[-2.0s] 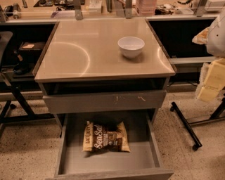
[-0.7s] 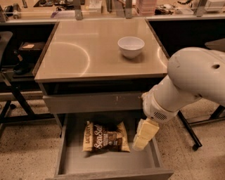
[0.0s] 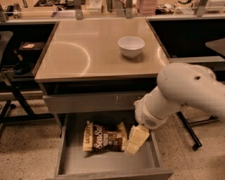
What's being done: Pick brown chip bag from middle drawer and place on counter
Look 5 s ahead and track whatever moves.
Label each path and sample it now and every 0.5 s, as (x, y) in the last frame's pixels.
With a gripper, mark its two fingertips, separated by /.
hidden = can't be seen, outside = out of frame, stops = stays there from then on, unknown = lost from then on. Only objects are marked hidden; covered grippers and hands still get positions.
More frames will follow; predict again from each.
robot gripper with yellow fingers: (128, 154)/(135, 104) (118, 160)/(123, 116) (113, 162)/(118, 120) (112, 161)/(116, 120) (110, 157)/(114, 119) (108, 154)/(113, 119) (107, 155)/(111, 120) (104, 155)/(109, 121) (103, 154)/(108, 121) (104, 156)/(108, 123) (104, 157)/(108, 126)

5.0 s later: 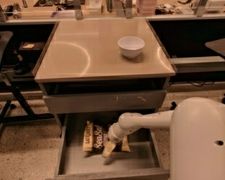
brown chip bag: (106, 137) (106, 139) (107, 140) (108, 140) (111, 136) (116, 128) (117, 127) (116, 120) (113, 109) (107, 99) (104, 96)
robot gripper with yellow fingers: (104, 157)/(108, 126) (103, 151)/(106, 132) (103, 147)/(106, 135) (104, 144)/(106, 137) (107, 138)/(109, 132) (111, 129)/(113, 124) (112, 128)/(114, 122) (111, 120)/(114, 114) (108, 109)/(111, 103) (102, 99)/(105, 93) (98, 97)/(102, 90)

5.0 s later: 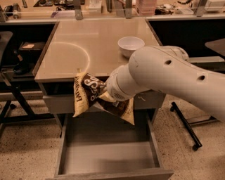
brown chip bag: (104, 96) (86, 81) (77, 69) (74, 60) (74, 49) (76, 46) (80, 51) stops
robot gripper with yellow fingers: (98, 97)/(102, 90) (81, 82)/(85, 75) (72, 70)/(76, 63) (69, 61)/(72, 53) (70, 49)/(73, 42) (72, 46)/(75, 39) (75, 50)/(79, 44) (76, 53)/(80, 46) (76, 53)/(80, 47) (76, 56)/(81, 43) (76, 64)/(83, 35)

